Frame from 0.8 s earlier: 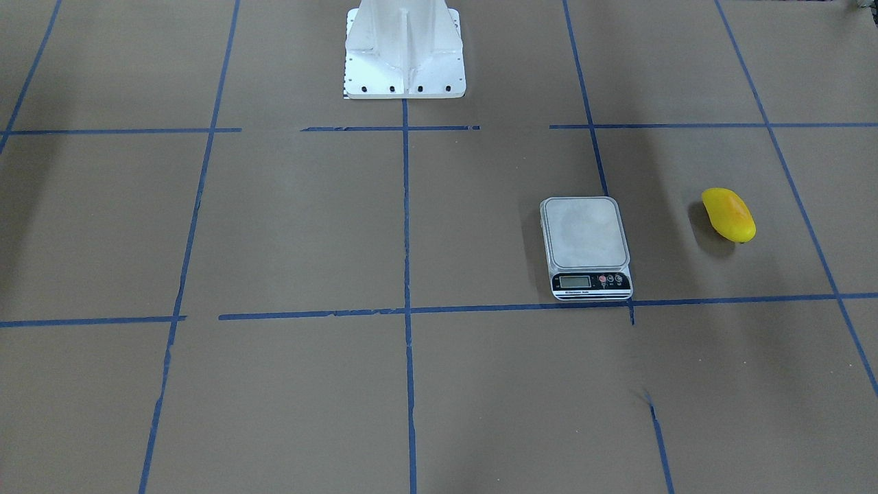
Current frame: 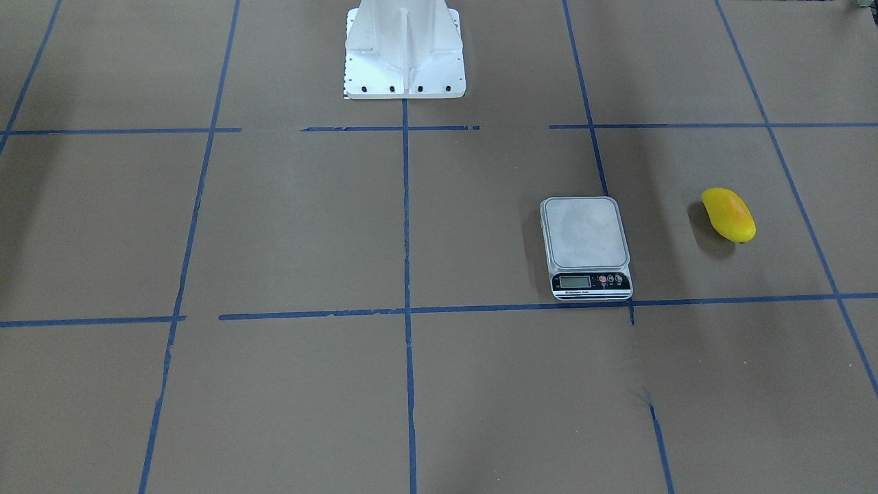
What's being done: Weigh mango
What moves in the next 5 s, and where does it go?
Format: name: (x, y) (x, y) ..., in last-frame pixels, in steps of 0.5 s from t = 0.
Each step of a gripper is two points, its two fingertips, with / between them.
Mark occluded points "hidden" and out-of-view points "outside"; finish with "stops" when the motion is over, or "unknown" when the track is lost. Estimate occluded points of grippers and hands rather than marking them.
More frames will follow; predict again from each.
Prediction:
yellow mango: (728, 214) (728, 214) (728, 214) (728, 214) (728, 214) (727, 215) (719, 215) (697, 213) (658, 215) (610, 219) (607, 227)
robot's left gripper: outside outside/(834, 190) (797, 205)/(753, 212) (766, 215)/(723, 221) (752, 220)/(709, 226) (747, 222)/(709, 228) (740, 206)/(710, 209) (725, 217)/(691, 221) (655, 225)/(624, 231) (622, 234)/(591, 238) (618, 246)/(587, 249)

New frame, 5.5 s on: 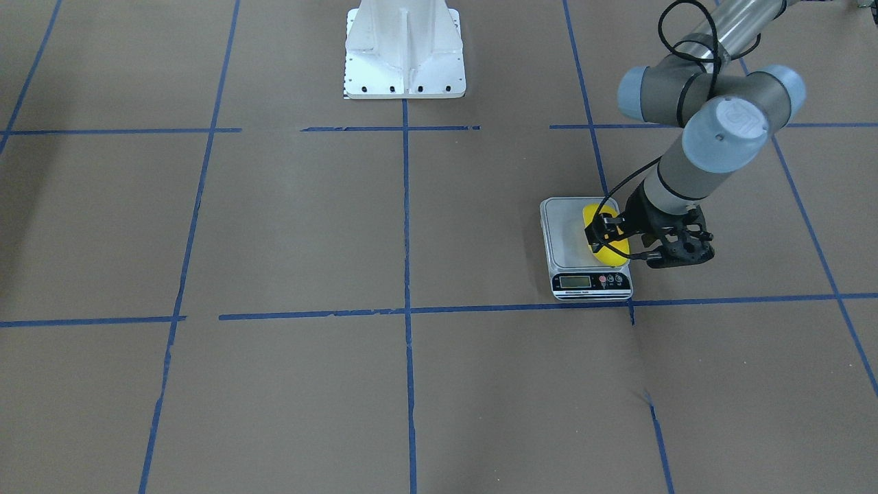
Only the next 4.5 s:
robot's left gripper: (650, 246)/(602, 250) (785, 240)/(726, 242) outside outside outside outside outside stops

